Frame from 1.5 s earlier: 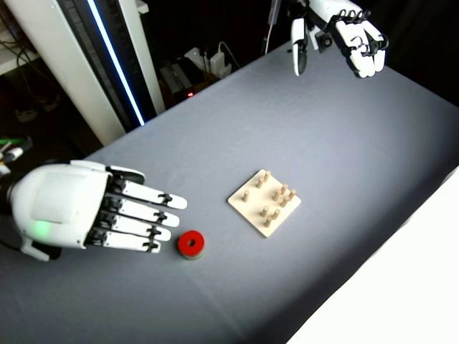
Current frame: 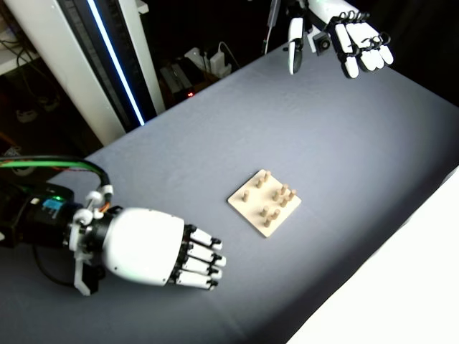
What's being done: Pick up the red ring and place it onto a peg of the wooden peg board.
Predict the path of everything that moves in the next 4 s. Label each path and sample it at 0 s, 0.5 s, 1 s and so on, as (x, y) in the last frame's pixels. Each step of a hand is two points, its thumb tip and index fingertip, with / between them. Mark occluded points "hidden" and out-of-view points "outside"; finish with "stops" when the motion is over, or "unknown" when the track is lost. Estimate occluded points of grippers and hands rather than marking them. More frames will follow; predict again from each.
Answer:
left hand: (179, 231)/(220, 246) (179, 234)/(214, 247) (179, 236)/(207, 247) (201, 204)/(230, 211) (228, 189)/(250, 190) (238, 188)/(258, 187) (242, 190)/(263, 188) (244, 187)/(264, 185) (245, 183)/(266, 182)

